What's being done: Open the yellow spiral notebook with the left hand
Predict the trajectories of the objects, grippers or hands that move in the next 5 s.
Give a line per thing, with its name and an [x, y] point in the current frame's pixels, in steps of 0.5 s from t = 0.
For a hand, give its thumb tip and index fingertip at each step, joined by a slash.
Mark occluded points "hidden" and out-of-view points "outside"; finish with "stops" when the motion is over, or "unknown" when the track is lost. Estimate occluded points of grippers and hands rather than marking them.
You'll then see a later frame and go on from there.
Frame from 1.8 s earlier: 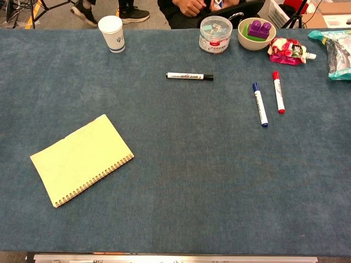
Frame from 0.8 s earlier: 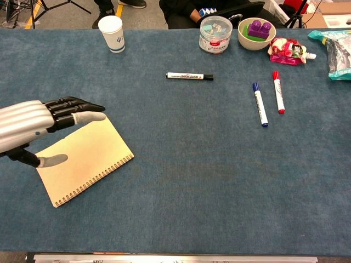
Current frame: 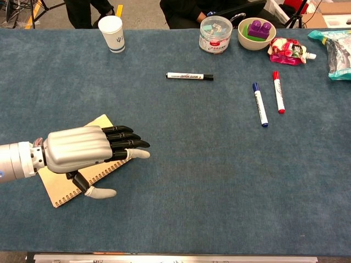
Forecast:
yellow spiral notebook: [81, 159] [81, 159] [80, 158] [74, 155] [67, 150] [67, 150] [67, 150] [67, 150] [70, 150] [80, 148] [88, 146]
left robot hand: [116, 193]/[149, 155] [116, 196]/[137, 170] [114, 187]/[130, 162] [106, 162]/[118, 138] [94, 129]/[101, 107] [47, 130]/[86, 99] [24, 145]/[65, 117] [21, 158]/[60, 129] [32, 168]/[72, 137] [53, 166]/[92, 133] [54, 161]/[93, 128]

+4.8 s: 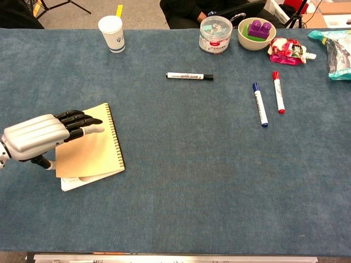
yellow spiral notebook: [88, 146] [88, 146] [88, 146] [88, 146] [88, 146] [88, 146] [96, 141] [102, 137] [101, 136] [81, 144] [60, 155]
left robot hand: [66, 163]/[104, 129] [40, 158]/[79, 126] [54, 161]/[89, 128] [63, 161]/[97, 130] [53, 163]/[89, 131] [58, 162]/[93, 130] [70, 156]/[102, 124] [80, 144]/[104, 121] [86, 132]/[99, 131] [72, 129]/[81, 134] [76, 129]/[84, 135]

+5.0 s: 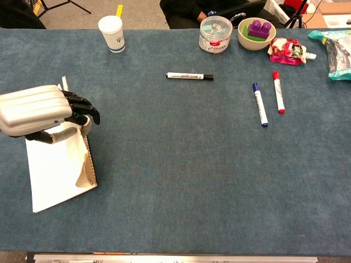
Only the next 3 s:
yellow spiral notebook: [60, 155] [82, 155] [92, 157] [95, 159] stops
left robot hand: [76, 129]/[84, 135] [120, 144]/[129, 146] [138, 150]/[150, 153] [150, 153]/[185, 137] [147, 141]/[179, 120] [110, 123]/[141, 98] [18, 98]/[29, 63]

